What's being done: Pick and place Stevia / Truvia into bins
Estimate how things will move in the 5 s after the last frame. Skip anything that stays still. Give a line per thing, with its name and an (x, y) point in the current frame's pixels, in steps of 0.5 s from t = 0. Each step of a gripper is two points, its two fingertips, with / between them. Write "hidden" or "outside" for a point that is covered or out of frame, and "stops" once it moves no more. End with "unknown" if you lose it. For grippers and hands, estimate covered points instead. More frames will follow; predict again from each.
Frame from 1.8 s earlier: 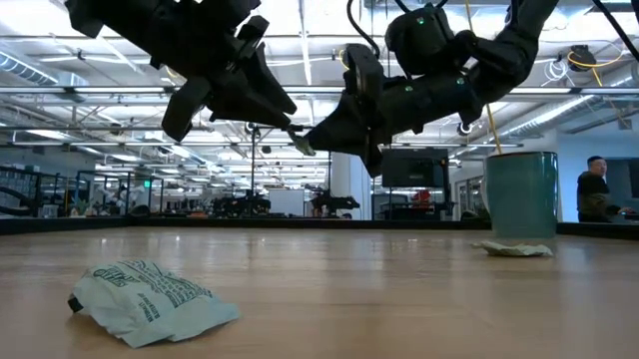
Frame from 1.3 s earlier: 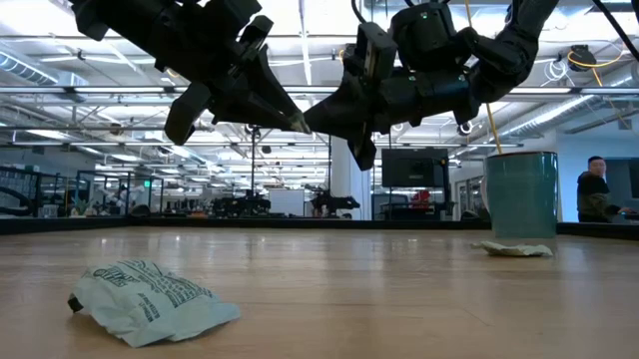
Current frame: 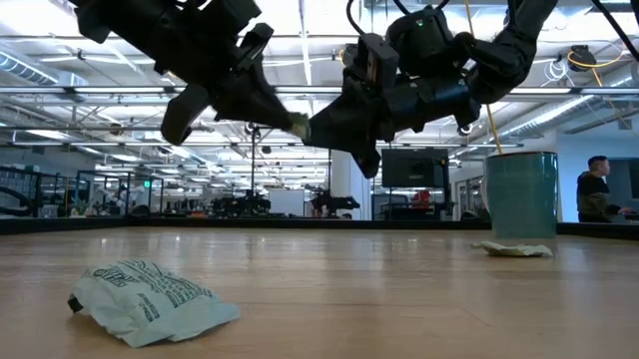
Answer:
small green sweetener packet: (298, 125) (163, 138) hidden hidden hidden hidden hidden hidden hidden hidden hidden
crumpled beige sweetener packet: (513, 249) (513, 249) (513, 249) (513, 249) (513, 249) (501, 246) (481, 241) (465, 238) (454, 240) (443, 242) (437, 239)
robot's left gripper: (290, 122)/(290, 122) (160, 134)/(160, 134) outside outside outside (122, 109)/(119, 102) (182, 93)/(175, 87) (184, 94)/(178, 88) (196, 92)/(191, 89) stops
robot's right gripper: (306, 131)/(307, 141) (311, 146)/(314, 160) (315, 155)/(318, 168) (313, 150)/(316, 164) (318, 88)/(315, 105) (435, 194)/(433, 202) (513, 241)/(500, 241) (477, 235)/(471, 235) (400, 180)/(399, 180) (464, 229)/(453, 228) (466, 242)/(457, 241)

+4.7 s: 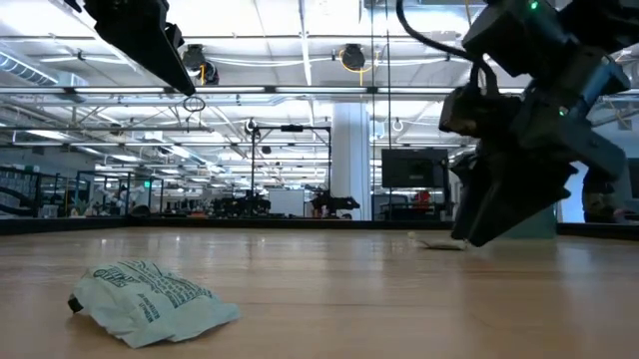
crumpled beige sweetener packet: (438, 242) (435, 236) (432, 234) (373, 164) (357, 143) (341, 123) (341, 125) (337, 119) (256, 134) (207, 144) hidden
robot's left gripper: (194, 93)/(189, 89) (194, 93)/(189, 89) (194, 93)/(189, 89) (207, 106)/(203, 106) (291, 86)/(288, 88) (335, 107)/(334, 110) (335, 109)/(333, 113) (337, 111)/(334, 113) (319, 133)/(318, 133) (89, 130)/(89, 130) outside
robot's right gripper: (473, 235)/(458, 233) (465, 242)/(456, 241) (466, 246)/(462, 245) (391, 176)/(391, 177) (351, 130)/(351, 131) (354, 131)/(353, 132) (356, 135)/(355, 135) (351, 127)/(351, 128) (352, 130)/(349, 134) (362, 152)/(357, 154) (362, 152)/(357, 154)

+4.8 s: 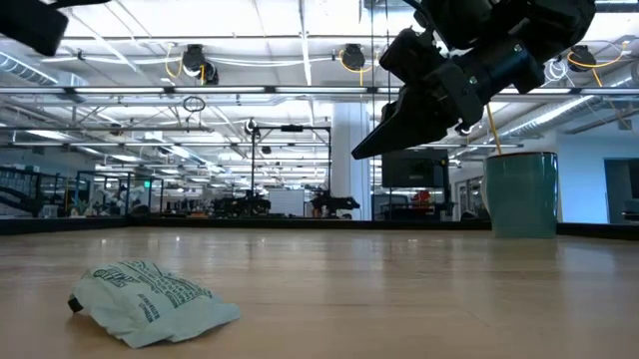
thin white sweetener packet: hidden hidden hidden hidden hidden hidden hidden hidden (372, 119) (352, 103) (351, 96)
robot's left gripper: outside outside (78, 136)/(76, 128) (178, 65)/(168, 54) (193, 75)/(185, 66) (194, 75)/(185, 68) (209, 84)/(202, 80) (221, 92)/(215, 89) (248, 91)/(246, 90) (279, 73)/(281, 70) (329, 92)/(332, 90)
robot's right gripper: (362, 152)/(357, 155) (359, 149)/(354, 150) (356, 144)/(352, 146) (527, 180)/(509, 191) outside outside outside outside (358, 95)/(358, 95) (352, 94)/(352, 94) (352, 87)/(352, 87)

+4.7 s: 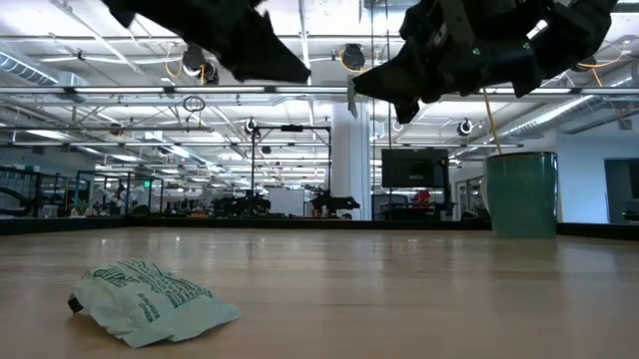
thin white sweetener packet: (351, 97) (351, 95) (348, 87) (347, 81) (348, 70) (349, 54) (347, 59) (324, 60) (155, 77) (6, 95) hidden
robot's left gripper: (304, 77)/(305, 73) (336, 88)/(339, 85) (337, 86)/(340, 82) (335, 87)/(341, 82) (339, 79)/(346, 72) (342, 69)/(348, 63) (343, 67)/(346, 65) (342, 71)/(343, 70) (197, 63)/(197, 63) outside outside
robot's right gripper: (352, 87)/(352, 87) (351, 87)/(351, 87) (349, 74)/(349, 74) (349, 74)/(349, 74) (347, 63)/(347, 63) (346, 49)/(346, 49) (345, 55)/(345, 59) (345, 58)/(345, 66) (350, 83)/(349, 90) (350, 84)/(349, 91) (348, 77)/(347, 84)

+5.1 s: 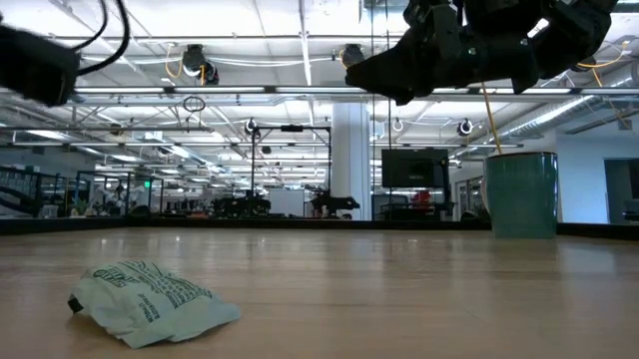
pale green printed Stevia packet: (151, 303) (151, 303) (151, 303) (146, 289) (141, 272) (136, 254) (127, 258) (144, 245) (113, 128) hidden hidden
robot's left gripper: outside (108, 88)/(103, 79) (204, 105)/(195, 98) (217, 174)/(195, 159) (175, 260)/(101, 266) (171, 225)/(83, 219) (173, 221)/(74, 222) (110, 210)/(95, 211) (94, 113)/(93, 112) outside outside
robot's right gripper: (348, 74)/(347, 81) (347, 75)/(346, 81) (347, 75)/(346, 81) (353, 91)/(352, 100) (356, 61)/(353, 71) stops

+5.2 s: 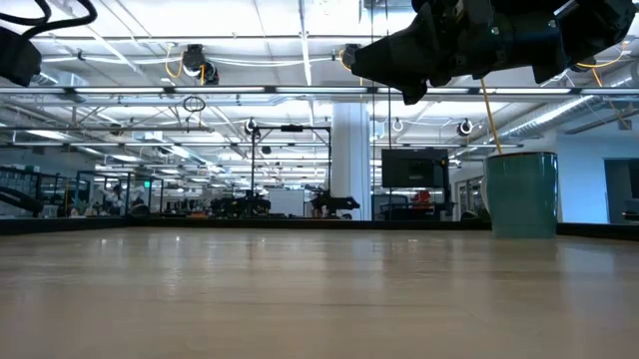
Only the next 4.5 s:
robot's left gripper: outside outside (110, 27)/(94, 18) outside (126, 28)/(111, 9) (129, 29)/(117, 12) (150, 76)/(141, 63) (148, 89)/(136, 80) stops
robot's right gripper: (355, 60)/(353, 71) (355, 60)/(353, 71) (355, 60)/(353, 71) (355, 60)/(353, 71) (362, 72)/(361, 84) (429, 55)/(424, 68) (466, 80)/(458, 91) (468, 97)/(460, 107) (472, 114)/(465, 122) (492, 129)/(484, 137)

